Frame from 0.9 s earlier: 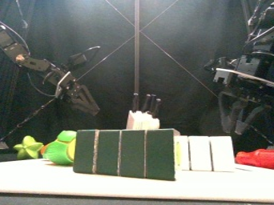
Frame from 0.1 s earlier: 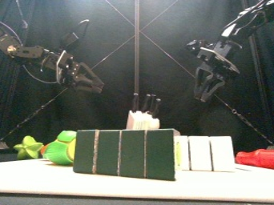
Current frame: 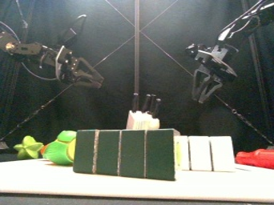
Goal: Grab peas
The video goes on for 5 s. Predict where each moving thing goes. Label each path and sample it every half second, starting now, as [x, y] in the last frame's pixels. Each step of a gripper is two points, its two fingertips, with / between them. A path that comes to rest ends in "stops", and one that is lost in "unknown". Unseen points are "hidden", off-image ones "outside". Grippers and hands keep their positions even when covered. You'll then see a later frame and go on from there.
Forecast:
left gripper: [100, 87]/[104, 79] [89, 82]/[91, 73] [90, 80]/[92, 71] [89, 81]/[91, 72] [88, 82]/[90, 73] [88, 84]/[90, 75] stops
right gripper: [194, 100]/[201, 103] [187, 101]/[192, 104] [198, 117]/[200, 118] [197, 126]/[197, 127] [202, 139]/[203, 142] [204, 146]/[205, 149] [206, 154]/[207, 158] [203, 147]/[203, 151] [201, 141]/[199, 144] [197, 140]/[202, 143] [193, 140]/[204, 143]

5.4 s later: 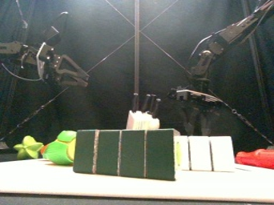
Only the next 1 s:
right gripper: [190, 140]/[205, 142] [190, 148]/[210, 150] [190, 156]/[214, 157]

